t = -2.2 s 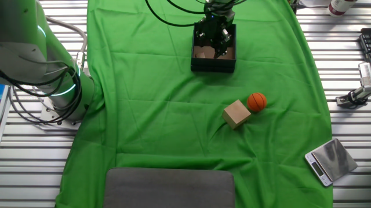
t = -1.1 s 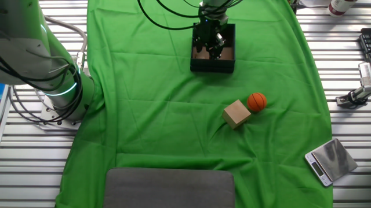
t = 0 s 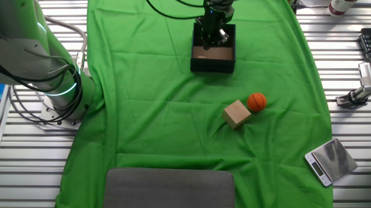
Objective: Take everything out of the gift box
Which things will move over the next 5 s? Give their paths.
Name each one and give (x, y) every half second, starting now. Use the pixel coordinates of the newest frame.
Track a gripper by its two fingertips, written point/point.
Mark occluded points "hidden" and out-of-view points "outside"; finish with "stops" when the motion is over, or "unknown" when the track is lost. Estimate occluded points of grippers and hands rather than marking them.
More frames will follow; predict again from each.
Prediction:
gripper: (207, 48)/(207, 48) (207, 49)/(207, 49) (206, 49)/(209, 52) (206, 46)/(213, 53) (206, 46)/(214, 53) (210, 43)/(218, 50) (221, 33)/(230, 40) (224, 31)/(232, 38) (224, 29)/(232, 36) (222, 35)/(229, 42) (220, 38)/(228, 45)

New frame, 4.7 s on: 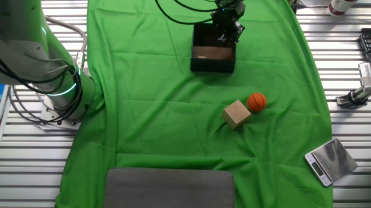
gripper: (221, 37)/(229, 44) (220, 39)/(227, 45) (221, 37)/(222, 37) (218, 38)/(218, 38) (216, 41)/(218, 43) (211, 36)/(224, 46) (210, 33)/(226, 47) (209, 32)/(225, 46) (211, 33)/(222, 43) stops

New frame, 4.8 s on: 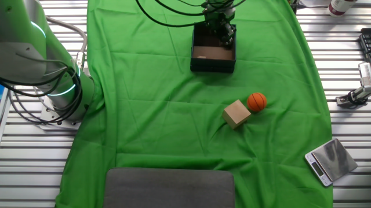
gripper: (214, 34)/(221, 42) (213, 34)/(221, 41) (214, 34)/(222, 41) (214, 34)/(222, 41) (215, 35)/(222, 43) (217, 34)/(224, 41) (217, 36)/(224, 43) (216, 38)/(220, 42) (212, 31)/(212, 31) (203, 24)/(203, 24) (199, 22)/(199, 22)

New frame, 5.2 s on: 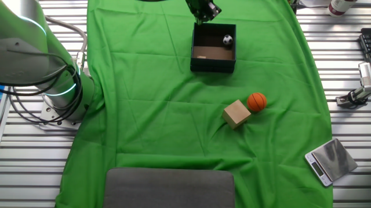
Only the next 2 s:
gripper: (200, 22)/(200, 22) (206, 19)/(206, 19) (216, 21)/(216, 21) (224, 29)/(224, 29) (225, 33)/(225, 33)

